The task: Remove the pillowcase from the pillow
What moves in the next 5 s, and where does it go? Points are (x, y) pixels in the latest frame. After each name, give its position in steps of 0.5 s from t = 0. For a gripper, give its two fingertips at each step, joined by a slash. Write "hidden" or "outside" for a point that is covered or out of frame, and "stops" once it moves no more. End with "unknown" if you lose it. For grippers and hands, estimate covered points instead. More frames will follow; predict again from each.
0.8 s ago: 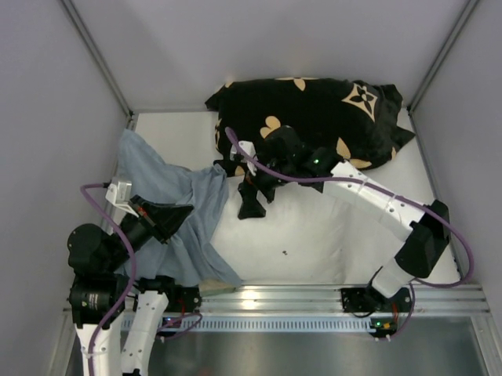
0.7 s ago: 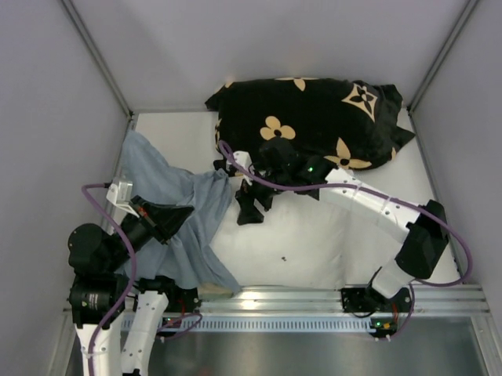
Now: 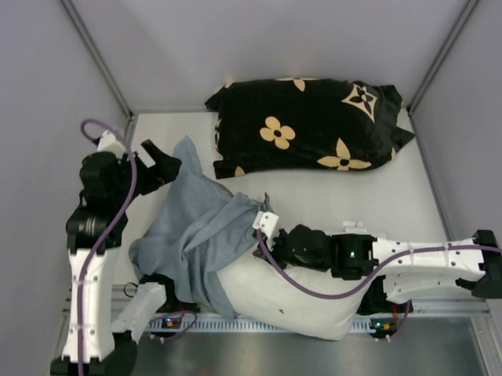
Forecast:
blue-grey pillowcase: (196, 235) (201, 237) (195, 231) (179, 215) (182, 201) (119, 246) (150, 238) (155, 239) (153, 244) (155, 245) (155, 248)
white pillow: (282, 275) (287, 285) (286, 272) (282, 221) (316, 202) (315, 201) (303, 206) (281, 218) (277, 222) (284, 225) (294, 209)
robot's left gripper: (153, 173)/(179, 160) (162, 172)/(186, 161) (144, 157)/(144, 157) (58, 184)/(58, 184) (3, 201)/(3, 201) outside (159, 159)/(159, 159) (140, 171)/(165, 158) (174, 168)/(197, 159) (221, 188)/(221, 187) (219, 192)/(219, 192)
robot's right gripper: (254, 251)/(255, 250) (253, 266)/(254, 264) (257, 252)/(258, 250) (279, 189)/(281, 188) (323, 171)/(325, 171) (334, 171)/(335, 171) (318, 175)/(319, 175) (277, 197)/(278, 196) (278, 200)/(279, 199) (289, 189)/(291, 189) (283, 173)/(285, 172)

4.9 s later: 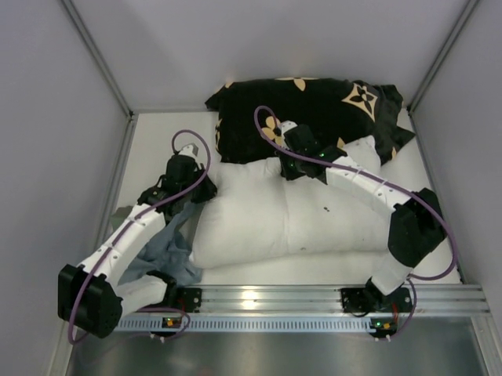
blue-grey pillowcase: (155, 248) (149, 255) (143, 257) (143, 253) (145, 249) (146, 247) stops
white pillow: (291, 208) (320, 211) (357, 211) (373, 216) (372, 221) stops
robot's left gripper: (218, 191)/(219, 191) (237, 191)/(238, 191) (281, 199)/(282, 199) (287, 201)/(288, 201) (253, 195)/(275, 197) (232, 196)/(254, 196) (215, 204)/(238, 203) (206, 217)/(230, 215) (205, 226)/(223, 223) (214, 238)/(222, 239) (234, 246)/(238, 252)
robot's right gripper: (283, 173)/(284, 173) (307, 182)/(308, 182) (344, 177)/(346, 177) (346, 170)/(375, 174) (347, 163)/(378, 169) (348, 174)/(378, 181) (345, 184)/(375, 191) (340, 190)/(366, 200) (333, 198)/(357, 207) (327, 216)/(345, 222) (327, 220)/(341, 225)

